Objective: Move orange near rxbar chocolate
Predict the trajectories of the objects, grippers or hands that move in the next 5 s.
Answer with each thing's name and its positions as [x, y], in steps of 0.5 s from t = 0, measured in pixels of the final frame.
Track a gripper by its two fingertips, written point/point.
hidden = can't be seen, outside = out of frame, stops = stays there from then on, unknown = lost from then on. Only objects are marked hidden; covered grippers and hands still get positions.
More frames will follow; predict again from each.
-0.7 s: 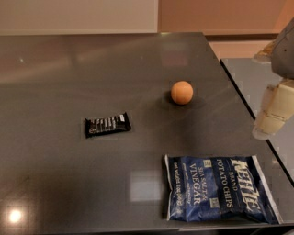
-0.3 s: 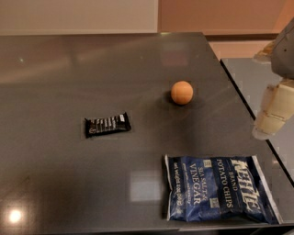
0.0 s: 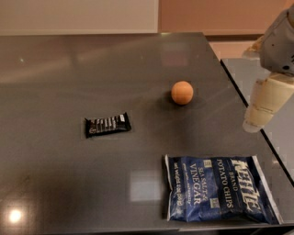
orange: [182, 93] [182, 93] [182, 93] [182, 93] [182, 93] [181, 93] [178, 92] [175, 92] [165, 92] [153, 95] [145, 104]
robot gripper: [250, 129]/[243, 56] [230, 120]/[225, 55] [211, 114]/[209, 55] [196, 108]/[196, 57] [189, 107]/[191, 62] [184, 107]/[186, 67] [179, 104]/[180, 74] [174, 101]/[174, 81] [164, 101]/[163, 83] [153, 105]/[150, 85] [145, 114]/[142, 93]

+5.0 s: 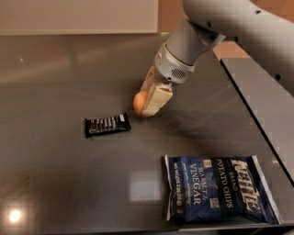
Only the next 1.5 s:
orange: [145, 104] [141, 109] [139, 112] [140, 111]
robot gripper: [145, 114]/[142, 93] [142, 119]/[138, 97] [140, 122]/[135, 100] [141, 122]/[136, 100]

